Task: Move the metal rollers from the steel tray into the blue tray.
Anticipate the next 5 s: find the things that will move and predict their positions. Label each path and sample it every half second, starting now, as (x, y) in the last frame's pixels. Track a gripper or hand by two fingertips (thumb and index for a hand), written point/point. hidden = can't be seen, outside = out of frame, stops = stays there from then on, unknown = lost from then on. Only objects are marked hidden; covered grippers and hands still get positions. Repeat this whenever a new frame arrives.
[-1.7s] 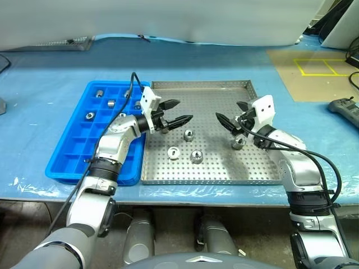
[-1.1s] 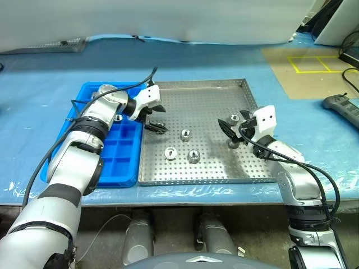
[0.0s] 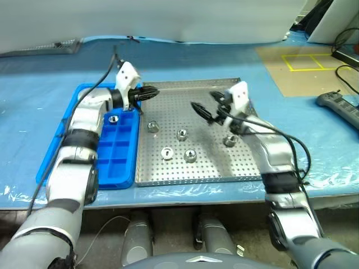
metal roller: (153, 127) (179, 124) (172, 123) (159, 125) (155, 124) (147, 118) (146, 116) (149, 114) (152, 113) (152, 113) (156, 96)
metal roller: (167, 153) (189, 153) (181, 152) (171, 152) (167, 153) (159, 153) stops
metal roller: (182, 134) (205, 137) (198, 136) (187, 134) (182, 134) (173, 134) stops
metal roller: (190, 156) (212, 160) (205, 158) (194, 155) (190, 155) (182, 154) stops
metal roller: (230, 141) (258, 152) (248, 148) (235, 142) (232, 141) hidden hidden hidden hidden hidden hidden
metal roller: hidden (265, 133) hidden (232, 119) hidden (217, 116) (217, 116) (218, 115) (219, 115) (219, 115) hidden
blue compartment tray: (94, 133) (127, 122) (115, 125) (100, 130) (95, 132) (84, 138) stops
left gripper: (156, 89)/(159, 92) (112, 100)/(117, 102) (151, 91)/(160, 106) (165, 105)/(169, 123) (153, 108)/(157, 123) (140, 115)/(141, 127) (142, 115)/(145, 124) (148, 110)/(153, 120) (154, 105)/(160, 117) (155, 108)/(157, 118) (157, 92)/(161, 99)
right gripper: (210, 92)/(191, 103) (154, 83)/(142, 101) (193, 90)/(177, 104) (220, 99)/(200, 109) (221, 104)/(199, 111) (211, 112)/(189, 113) (218, 113)/(196, 114) (217, 115)/(195, 117) (217, 117)/(194, 119) (219, 116)/(195, 118) (214, 106)/(192, 111)

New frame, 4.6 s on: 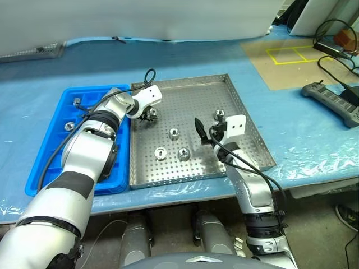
metal roller: (153, 113) (157, 91) (110, 101) hidden hidden hidden hidden hidden hidden hidden (60, 159)
metal roller: (160, 154) (161, 153) (179, 152) (180, 151) (174, 150) (167, 151) (145, 134) (124, 118) (109, 114) (109, 124) (87, 136)
metal roller: (174, 134) (175, 134) (195, 134) (196, 134) (190, 133) (182, 132) (186, 133) (191, 133) (198, 134) (196, 133) (179, 133)
metal roller: (184, 154) (184, 154) (202, 156) (203, 156) (197, 154) (190, 153) (194, 153) (198, 154) (205, 155) (203, 155) (188, 153)
metal roller: hidden hidden hidden hidden hidden (230, 138) hidden hidden hidden (244, 145) (227, 137)
metal roller: (219, 115) hidden hidden hidden hidden (227, 117) hidden hidden hidden hidden (220, 114)
blue compartment tray: (84, 138) (84, 138) (109, 127) (111, 125) (103, 128) (94, 131) (99, 129) (104, 127) (115, 124) (112, 126) (90, 135)
left gripper: (155, 109)/(156, 118) (157, 87)/(163, 94) (104, 98)/(118, 100) (117, 108)/(128, 114) (145, 117)/(150, 128) (168, 132)/(167, 148) (143, 124)/(150, 133) (118, 115)/(132, 118) (113, 101)/(129, 105) (141, 83)/(156, 96) (176, 112)/(184, 127)
right gripper: (219, 115)/(196, 118) (213, 104)/(191, 109) (180, 69)/(163, 82) (191, 74)/(173, 87) (210, 79)/(191, 90) (229, 86)/(208, 95) (214, 86)/(194, 96) (198, 86)/(181, 96) (192, 87)/(175, 98) (216, 84)/(196, 94) (253, 93)/(228, 99)

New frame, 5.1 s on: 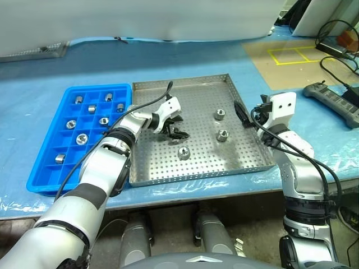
metal roller: (60, 159) (63, 157) (76, 147) (87, 140) (93, 137) (79, 146) (63, 156) (81, 145) (81, 143) (94, 136) (111, 128)
metal roller: (82, 139) (85, 138) (103, 128) (109, 126) (114, 123) (100, 130) (84, 137) (103, 128) (103, 128) (115, 123) (131, 117)
metal roller: (175, 133) (167, 117) (135, 98) (107, 122) (93, 152) (93, 157) hidden (90, 159) (90, 158) (101, 152) (116, 143)
metal roller: (184, 153) (186, 154) (196, 155) (203, 156) (208, 157) (198, 155) (185, 153) (199, 155) (185, 125) (174, 125) (163, 127)
metal roller: (223, 136) (225, 137) hidden hidden hidden (239, 142) (224, 137) (240, 141) (240, 143) (251, 149) (266, 156)
metal roller: (220, 114) (223, 115) hidden hidden (253, 126) hidden (222, 115) (238, 120) hidden hidden hidden
blue compartment tray: (85, 137) (88, 136) (101, 130) (112, 126) (118, 124) (104, 129) (87, 136) (105, 128) (105, 127) (118, 123) (134, 118)
left gripper: (183, 120)/(190, 136) (174, 112)/(179, 119) (141, 90)/(148, 95) (109, 110)/(120, 116) (103, 129)/(116, 137) (162, 106)/(169, 118) (167, 81)/(176, 89) (114, 68)/(128, 72) (93, 62)/(107, 65) (82, 71)/(98, 72) (85, 81)/(101, 82)
right gripper: (261, 95)/(235, 101) (249, 91)/(224, 97) (212, 85)/(192, 93) (190, 84)/(173, 94) (187, 85)/(171, 97) (226, 91)/(206, 103) (226, 114)/(208, 125) (188, 145)/(182, 156) (171, 111)/(166, 118) (163, 105)/(156, 113) (155, 100)/(145, 110)
human hand: outside outside outside outside (348, 198)/(340, 194) (319, 167)/(318, 161) (298, 149)/(297, 145) (315, 168)/(317, 164) (317, 170)/(319, 165) outside outside

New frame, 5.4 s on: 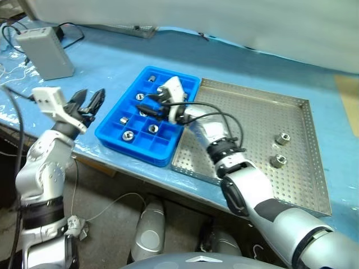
metal roller: (124, 120) (68, 149) (72, 147) hidden hidden hidden (76, 144) (86, 137) (94, 132) (102, 127) (110, 122)
metal roller: (144, 112) hidden hidden hidden hidden hidden (99, 128) (108, 123) (116, 120) (124, 116) (132, 112)
metal roller: (128, 136) hidden hidden hidden hidden hidden (85, 159) (94, 152) (100, 148) (107, 143) (114, 138)
metal roller: (153, 129) (107, 147) (109, 146) hidden (106, 149) (184, 135) (248, 147) (253, 156) (260, 160) (267, 165) (275, 169)
metal roller: (278, 161) (232, 140) (231, 141) hidden hidden hidden (159, 113) (131, 125) (129, 123) (126, 121) (123, 120)
metal roller: (283, 138) (231, 118) (231, 119) hidden hidden hidden (236, 120) (245, 124) (254, 127) (262, 131) (271, 135)
blue compartment tray: (148, 114) (93, 131) (97, 129) (97, 129) (96, 129) (101, 128) (102, 127) (111, 123) (119, 121) (127, 118) (135, 115)
left gripper: (87, 89)/(104, 89) (160, 96)/(171, 104) (163, 104)/(171, 113) (163, 100)/(170, 110) (134, 67)/(146, 71) (106, 63)/(121, 64) (71, 63)/(89, 61) (42, 82)/(61, 78) (36, 89)/(57, 86) (31, 96)/(54, 93) (27, 100)/(50, 97)
right gripper: (148, 95)/(136, 106) (240, 113)/(224, 114) (236, 126)/(220, 130) (234, 140)/(222, 147) (233, 133)/(223, 140) (200, 125)/(190, 131) (161, 109)/(149, 115) (134, 119)/(125, 129) (132, 118)/(122, 128) (131, 116)/(119, 126) (129, 116)/(117, 127)
human hand: outside outside (141, 187)/(124, 179) (104, 156)/(98, 147) (104, 152)/(102, 145) (184, 139)/(181, 129) (250, 151)/(243, 140) (332, 195)/(326, 184) outside outside outside

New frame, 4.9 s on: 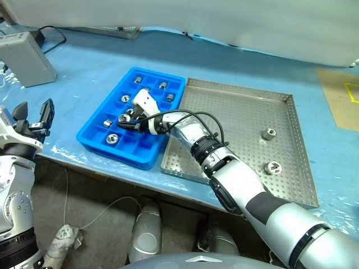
metal roller: (108, 123) hidden hidden hidden (70, 147) (69, 147) hidden hidden (90, 133) hidden (68, 145)
metal roller: (130, 113) (124, 115) (115, 118) hidden (93, 129) (92, 129) (98, 126) (106, 122) (111, 119) (115, 118) hidden
metal roller: (112, 139) (107, 142) (97, 147) hidden (78, 162) (77, 163) (82, 159) (89, 154) (94, 150) (98, 147) hidden
metal roller: (273, 168) hidden hidden (247, 155) (241, 152) (239, 151) (205, 132) (162, 109) (144, 115) (143, 123) hidden
metal roller: (125, 119) (116, 125) (107, 132) (97, 141) (89, 146) (86, 147) (92, 144) (98, 140) hidden hidden hidden
metal roller: (269, 134) hidden hidden hidden (231, 120) (230, 119) (236, 121) (244, 123) (250, 126) (252, 126) (235, 120)
blue compartment tray: (133, 116) (127, 118) (118, 120) (105, 125) (97, 129) (94, 130) (101, 128) (108, 124) (114, 122) (118, 121) (99, 127)
left gripper: (26, 102)/(50, 99) (64, 94)/(84, 94) (110, 86)/(126, 91) (153, 90)/(164, 100) (175, 102)/(183, 114) (181, 108)/(188, 120) (154, 108)/(164, 119) (120, 106)/(132, 117) (106, 112)/(120, 122) (121, 106)/(134, 117) (156, 104)/(165, 115)
right gripper: (130, 115)/(117, 124) (148, 106)/(134, 118) (171, 94)/(156, 107) (213, 101)/(195, 112) (249, 129)/(230, 137) (242, 144)/(231, 149) (205, 127)/(196, 134) (164, 104)/(153, 114) (144, 111)/(136, 121) (163, 97)/(151, 109) (220, 93)/(208, 101)
human hand: outside outside (349, 203)/(351, 194) (342, 191)/(343, 184) (339, 178)/(337, 170) (334, 181)/(332, 171) (337, 189)/(337, 180) (343, 197)/(345, 189) (349, 204)/(351, 196) (351, 206)/(353, 197) (333, 186)/(337, 179)

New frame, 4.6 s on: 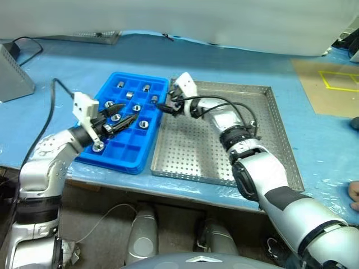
metal roller: hidden (68, 145) (70, 144) (68, 146) hidden (97, 129) (111, 123) (109, 124) hidden hidden (66, 149)
metal roller: (116, 118) hidden hidden hidden hidden (120, 117) (134, 113) hidden hidden hidden (90, 131)
metal roller: (98, 146) hidden hidden hidden hidden (102, 145) (115, 138) (113, 140) hidden hidden (74, 164)
metal roller: (144, 124) hidden hidden hidden (131, 129) (143, 125) hidden hidden hidden hidden hidden
metal roller: hidden hidden hidden hidden hidden hidden (126, 127) (123, 127) hidden hidden (201, 142)
metal roller: (252, 126) (231, 118) (231, 118) (229, 114) (178, 98) (143, 119) (140, 144) (146, 150) (136, 156) (126, 159) (116, 162)
blue compartment tray: (118, 120) (94, 128) (96, 128) (95, 129) (103, 126) (123, 120) (136, 116) (134, 117) (124, 119) (111, 124) (97, 129)
left gripper: (126, 104)/(138, 115) (163, 104)/(172, 115) (164, 105)/(173, 117) (164, 103)/(173, 115) (127, 107)/(140, 118) (100, 118)/(114, 128) (98, 118)/(113, 127) (106, 115)/(120, 125) (144, 111)/(155, 121) (157, 109)/(166, 120) (169, 107)/(177, 119)
right gripper: (169, 93)/(155, 105) (232, 93)/(222, 100) (231, 100)/(215, 110) (228, 109)/(219, 117) (181, 94)/(168, 101) (145, 114)/(135, 125) (139, 138)/(135, 152) (138, 136)/(140, 151) (163, 118)/(159, 132) (182, 122)/(175, 134) (202, 127)/(191, 136)
human hand: (351, 206)/(353, 197) (329, 182)/(333, 174) (329, 182)/(334, 175) (327, 180)/(331, 173) (340, 181)/(340, 173) (292, 163)/(287, 155) (126, 116)/(120, 112) (122, 130)/(116, 123) (232, 127)/(227, 119) (277, 152)/(267, 137) (322, 178)/(307, 155)

